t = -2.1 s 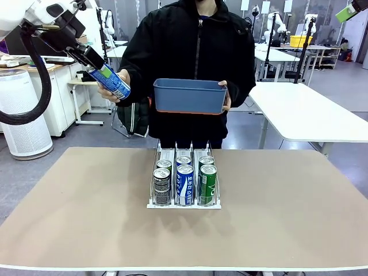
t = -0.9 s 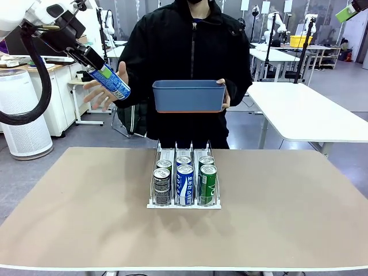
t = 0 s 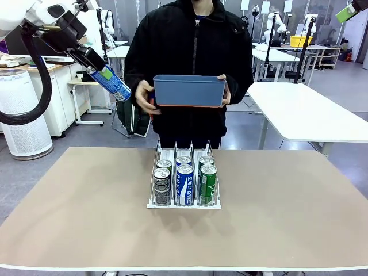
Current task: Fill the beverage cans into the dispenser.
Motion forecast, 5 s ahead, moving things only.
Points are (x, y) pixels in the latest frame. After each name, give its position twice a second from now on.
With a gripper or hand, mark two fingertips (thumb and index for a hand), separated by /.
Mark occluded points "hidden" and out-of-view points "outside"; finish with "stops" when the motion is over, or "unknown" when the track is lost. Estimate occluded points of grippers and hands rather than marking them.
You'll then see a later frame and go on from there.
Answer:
blue beverage can: (110, 82) (115, 99) (118, 115) (121, 117) (136, 125) (161, 146) (178, 164) (181, 169) (179, 171) (181, 178) (181, 179)
hand on the left: (154, 89)/(160, 112) (151, 84)/(155, 103) (153, 84)/(156, 104) (153, 84)/(157, 104) (154, 84)/(158, 104) (154, 86)/(158, 104) outside outside outside outside outside
robot's left gripper: (110, 77)/(101, 73) (114, 92)/(107, 86) (119, 113)/(114, 105) (117, 110)/(112, 103) (138, 118)/(132, 109) (163, 144)/(159, 131) (182, 164)/(179, 150) (185, 169)/(183, 155) (180, 170)/(179, 156) (184, 178)/(184, 164) (185, 181)/(184, 168)

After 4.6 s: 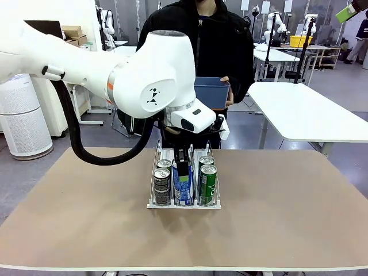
blue beverage can: (185, 184) (187, 181) (188, 178) (187, 175) stops
blue beverage can: (183, 174) (184, 171) (185, 168) hidden hidden hidden hidden hidden (183, 166) stops
robot's left gripper: (185, 180)/(184, 166) (186, 182)/(184, 168) (183, 179)/(181, 166) (185, 177)/(182, 163) (190, 184)/(187, 171) (191, 186)/(189, 173) (190, 186)/(188, 171) (193, 177)/(187, 158) (193, 174)/(186, 153) stops

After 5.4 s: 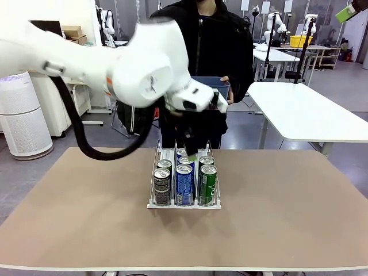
green beverage can: hidden hidden hidden hidden hidden hidden (194, 86) (201, 65) (217, 55) (244, 63) (271, 71)
blue plastic bin: (194, 93) (195, 93) (196, 92) (196, 92) (197, 91) (198, 91) (195, 94) (195, 93) (193, 92) (189, 93) (184, 94)
hand on the left: outside (160, 85)/(163, 105) (163, 82)/(164, 104) (166, 79)/(165, 103) (168, 76)/(165, 102) (168, 76)/(166, 102) (167, 78)/(164, 104) (167, 77)/(163, 103) (165, 77)/(161, 103) (161, 77)/(157, 102) (157, 76)/(152, 102)
hand on the right: (221, 79)/(227, 102) (221, 80)/(227, 103) (222, 79)/(228, 103) (223, 78)/(229, 103) (219, 78)/(224, 100) (198, 81)/(195, 86) (196, 79)/(194, 91) (205, 61)/(202, 71) (219, 53)/(219, 62) (240, 58)/(247, 71) (262, 63)/(276, 81)
robot's left gripper: (194, 161)/(186, 141) (140, 110)/(135, 91) (100, 51)/(99, 38) (82, 10)/(77, 2) (84, 10)/(77, 3) (84, 9)/(76, 2) (86, 7)/(77, 1) stops

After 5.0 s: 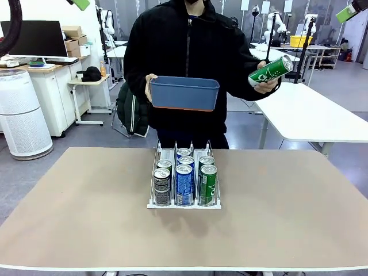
green beverage can: (271, 71) (275, 68) (275, 67) (276, 66) (278, 67) stops
blue plastic bin: (184, 94) (188, 91) (186, 91) (189, 92) (191, 93) stops
hand on the left: (157, 76)/(152, 102) (159, 78)/(156, 103) (159, 76)/(154, 101) (161, 76)/(157, 102) (163, 78)/(159, 102) stops
hand on the right: (262, 63)/(276, 81) (265, 61)/(282, 78) (265, 59)/(282, 77) (266, 58)/(283, 76) (268, 60)/(285, 78) stops
robot's right gripper: (345, 18)/(339, 19) (345, 18)/(339, 19) (345, 18)/(339, 19) (345, 18)/(339, 19) (345, 18)/(338, 19) (326, 27)/(317, 18) (313, 39)/(301, 31) (309, 51)/(295, 45) (304, 57)/(290, 52) (296, 62)/(283, 57) (292, 64)/(280, 59)

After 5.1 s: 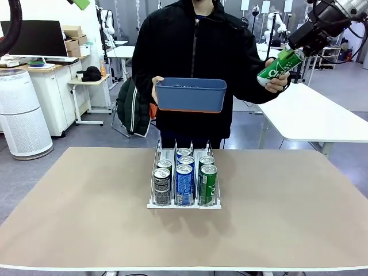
green beverage can: (281, 68) (280, 67) (278, 67) (278, 67) (279, 67) (279, 68) (279, 68) (279, 68) (294, 82) (298, 125) (296, 144)
hand on the right: (270, 60)/(286, 76) (269, 60)/(285, 75) (268, 59)/(284, 75) (267, 57)/(287, 76) (267, 55)/(292, 79) (269, 49)/(302, 89) (272, 49)/(304, 90) (226, 76)/(225, 104) (225, 76)/(224, 103) (226, 76)/(225, 102) (228, 75)/(227, 102)
robot's right gripper: (291, 65)/(279, 59) (289, 66)/(279, 62) (287, 64)/(279, 61) (288, 64)/(280, 60) (288, 64)/(280, 61) (288, 65)/(279, 61) (288, 65)/(279, 61) (288, 65)/(280, 61) (305, 81)/(294, 78) (310, 124)/(298, 126) (305, 141)/(293, 144)

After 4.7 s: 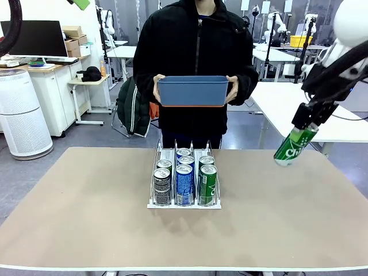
green beverage can: (296, 144) (296, 144) (273, 168) (245, 184) (220, 185) (215, 184) (212, 182) (207, 178) (206, 177) (207, 176) (209, 176)
green beverage can: (206, 175) (206, 175) (206, 175) (206, 175) (206, 175) (205, 174) hidden hidden hidden (205, 163) (205, 163)
robot's right gripper: (305, 139)/(294, 142) (306, 139)/(294, 142) (288, 162)/(275, 165) (254, 178)/(240, 185) (226, 177)/(213, 186) (224, 175)/(211, 184) (216, 173)/(203, 181) (212, 169)/(199, 177) (212, 168)/(199, 177) (214, 168)/(200, 176) (216, 168)/(203, 175)

